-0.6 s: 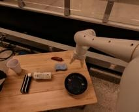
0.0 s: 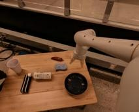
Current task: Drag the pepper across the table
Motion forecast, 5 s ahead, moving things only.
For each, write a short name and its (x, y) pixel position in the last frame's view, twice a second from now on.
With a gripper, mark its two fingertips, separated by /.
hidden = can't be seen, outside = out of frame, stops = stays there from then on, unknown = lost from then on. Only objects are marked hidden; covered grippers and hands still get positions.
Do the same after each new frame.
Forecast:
robot's right gripper: (71, 63)/(83, 66) (71, 63)/(83, 66) (71, 63)/(83, 66) (69, 62)/(82, 65) (67, 61)/(79, 64) (64, 61)/(76, 63) (62, 62)/(74, 64) (61, 62)/(72, 65) (61, 63)/(71, 66) (60, 62)/(70, 65) (59, 62)/(69, 65)

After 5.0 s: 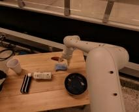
robot's right gripper: (59, 62)/(69, 65) (58, 60)/(69, 62) (59, 53)/(69, 54) (59, 55)/(69, 56) (57, 54)/(68, 55) (52, 54)/(61, 52) (51, 55)/(60, 52) (50, 56)/(59, 53) (51, 58)/(60, 54) (52, 59)/(61, 55) (54, 59)/(62, 56)

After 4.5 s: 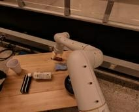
robot's right gripper: (52, 59)/(61, 55) (54, 59)/(62, 56) (53, 60)/(61, 56) (53, 60)/(61, 57) (52, 60)/(60, 57) (54, 60)/(59, 58) (55, 60)/(58, 59) (55, 60)/(57, 59) (55, 61)/(57, 60) (55, 61)/(57, 60) (54, 59)/(56, 58)

